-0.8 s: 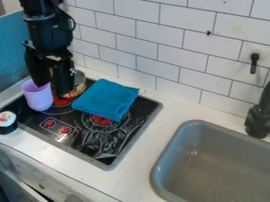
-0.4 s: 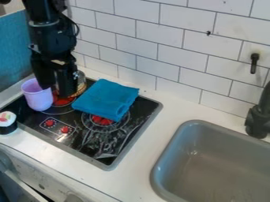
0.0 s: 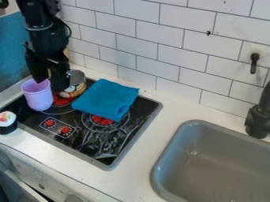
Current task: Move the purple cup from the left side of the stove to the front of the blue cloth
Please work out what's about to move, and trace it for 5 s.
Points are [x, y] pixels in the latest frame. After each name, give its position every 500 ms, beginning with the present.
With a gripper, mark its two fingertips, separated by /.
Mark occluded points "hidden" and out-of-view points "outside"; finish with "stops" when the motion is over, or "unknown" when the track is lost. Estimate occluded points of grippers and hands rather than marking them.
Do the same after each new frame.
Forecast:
purple cup: [38, 94] [38, 94] [37, 95] [36, 96] [35, 97] [36, 96] [46, 90] [50, 113] [63, 124] [80, 127] [83, 127]
black robot gripper: [39, 82]/[58, 92] [33, 82]/[53, 91] [30, 84]/[49, 93] [30, 89]/[47, 98] [31, 94]/[45, 103] [36, 93]/[43, 99] [47, 88]/[52, 92] [51, 112]/[55, 116] [63, 125]/[67, 129] [79, 130]/[82, 134] [78, 124]/[84, 129]

